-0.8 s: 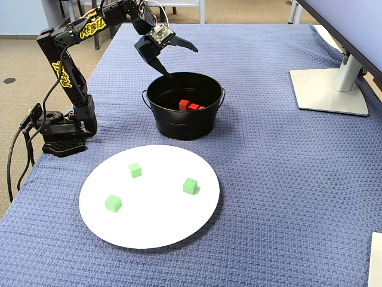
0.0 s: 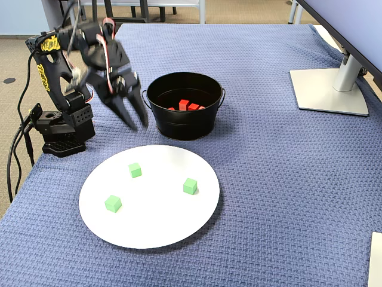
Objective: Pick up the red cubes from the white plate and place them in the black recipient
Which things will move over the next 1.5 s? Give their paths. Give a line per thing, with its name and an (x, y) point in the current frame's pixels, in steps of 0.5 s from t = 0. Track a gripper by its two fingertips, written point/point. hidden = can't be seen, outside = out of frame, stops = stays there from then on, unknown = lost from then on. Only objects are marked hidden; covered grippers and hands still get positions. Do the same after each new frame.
gripper: (140, 130)/(142, 130) (133, 146)/(133, 146) (130, 135)/(130, 135) (126, 136)/(126, 136)

